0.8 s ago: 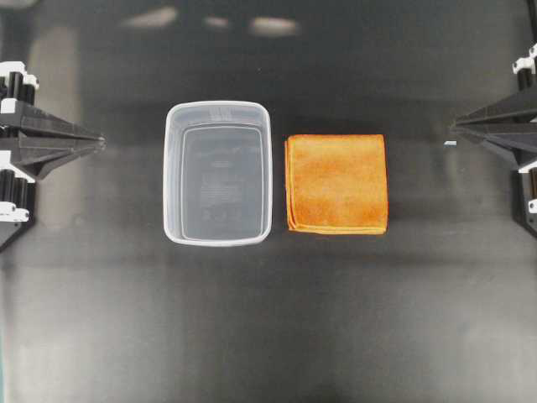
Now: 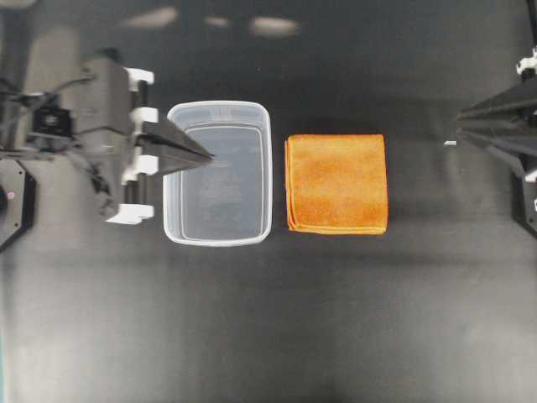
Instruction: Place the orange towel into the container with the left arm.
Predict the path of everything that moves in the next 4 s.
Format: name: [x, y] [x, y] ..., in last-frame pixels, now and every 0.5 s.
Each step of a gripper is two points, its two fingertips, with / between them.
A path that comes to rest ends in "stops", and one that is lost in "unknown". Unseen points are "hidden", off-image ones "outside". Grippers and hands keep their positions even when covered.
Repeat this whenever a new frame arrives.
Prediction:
orange towel: [337, 184] [337, 184] [337, 184] [332, 180] [320, 169] [308, 158] [288, 152] [258, 153] [228, 154]
left gripper: [214, 155]/[211, 160] [254, 149]/[252, 167] [294, 142]/[292, 174] [313, 138]/[311, 175] [298, 137]/[296, 164] [283, 137]/[282, 153] [262, 137]/[260, 147] [232, 139]/[230, 148] [202, 140]/[200, 149]
right gripper: [456, 116]/[456, 133] [469, 112]/[472, 143] [481, 108]/[487, 153] [490, 105]/[498, 158] [493, 105]/[501, 157] [496, 104]/[503, 157] stops

